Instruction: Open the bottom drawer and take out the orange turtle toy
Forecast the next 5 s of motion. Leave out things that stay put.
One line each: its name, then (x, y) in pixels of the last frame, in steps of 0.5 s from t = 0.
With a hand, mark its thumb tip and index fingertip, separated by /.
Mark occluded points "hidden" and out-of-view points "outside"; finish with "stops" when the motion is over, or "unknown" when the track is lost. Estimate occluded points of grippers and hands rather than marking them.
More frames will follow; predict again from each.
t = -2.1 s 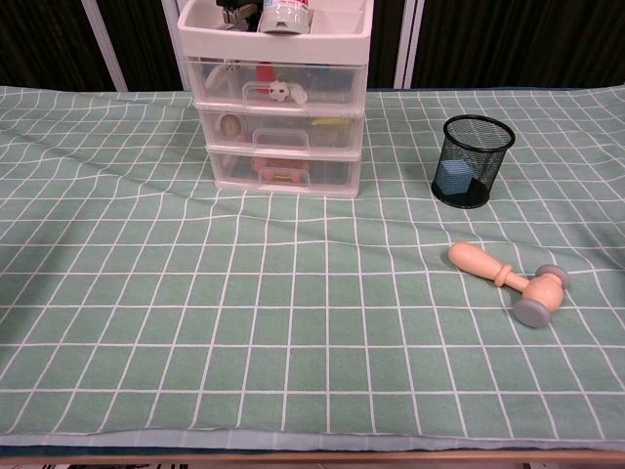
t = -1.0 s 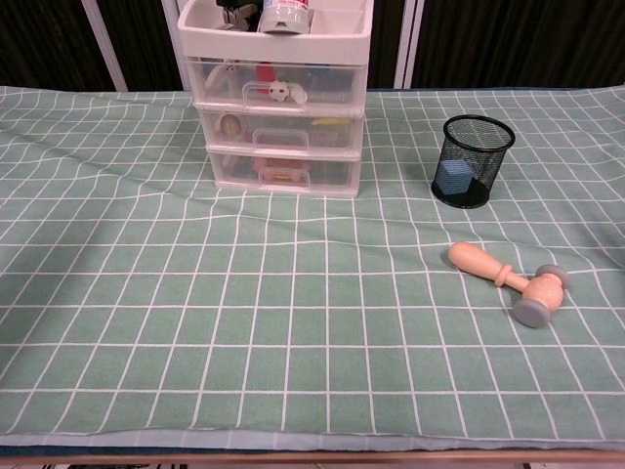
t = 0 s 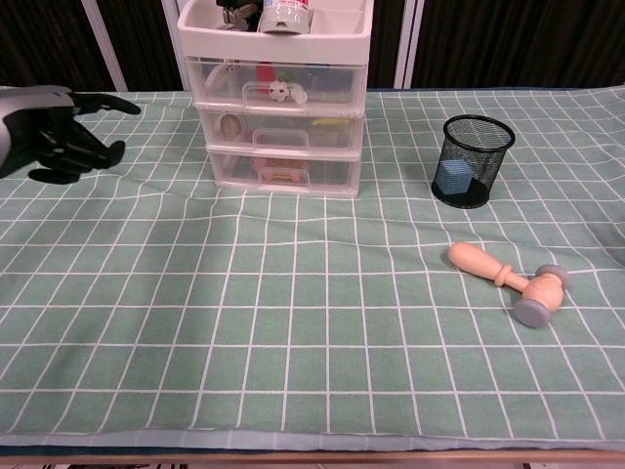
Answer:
white plastic drawer cabinet: (279, 95) (279, 95) (279, 95) (279, 95) (279, 95) (280, 95) (283, 95) (290, 97) (295, 99) (300, 101) (300, 101)
clear plastic drawer: (285, 170) (285, 170) (285, 170) (285, 170) (285, 170) (286, 170) (288, 171) (294, 176) (296, 187) (301, 190) (301, 190)
orange and pink turtle toy: (280, 167) (280, 167) (280, 167) (280, 167) (280, 167) (281, 167) (283, 169) (288, 175) (289, 185) (294, 189) (294, 189)
black five-fingered robot hand: (139, 111)/(121, 145) (223, 145)/(216, 165) (260, 171)/(256, 186) (285, 181)/(283, 191) (298, 182)/(295, 189) (302, 184)/(302, 191) (310, 186)/(309, 194) (317, 195)/(311, 201) (318, 211)/(308, 218) (322, 210)/(307, 220) (320, 193)/(303, 207)

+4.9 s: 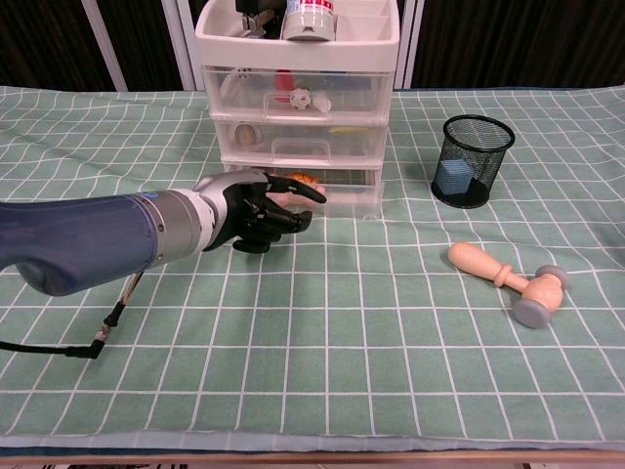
white plastic drawer cabinet: (300, 101) (300, 101) (298, 101) (292, 103) (288, 105) stops
clear plastic drawer: (301, 190) (301, 190) (298, 192) (288, 201) (276, 215) (267, 227) stops
orange and pink turtle toy: (294, 189) (294, 189) (290, 191) (279, 201) (266, 218) (258, 234) stops
black five-fingered robot hand: (324, 200)/(308, 214) (302, 162)/(284, 179) (258, 186)/(241, 198) (230, 206)/(211, 212) (213, 219)/(193, 223) (202, 236)/(182, 241) (213, 191)/(199, 229) (236, 181)/(226, 212) (241, 196)/(230, 223) (242, 206)/(231, 230) (242, 218)/(237, 235)

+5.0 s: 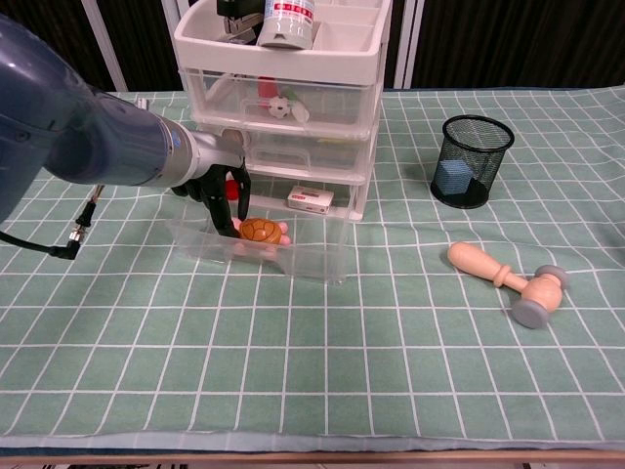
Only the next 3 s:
orange and pink turtle toy: (257, 235) (258, 234) (258, 198) (197, 205) (123, 282) (125, 309) (126, 320)
black five-fingered robot hand: (242, 218)/(237, 235) (245, 218)/(239, 234) (245, 179)/(237, 195) (183, 183)/(172, 200) (110, 247)/(94, 269) (107, 216)/(81, 262) outside

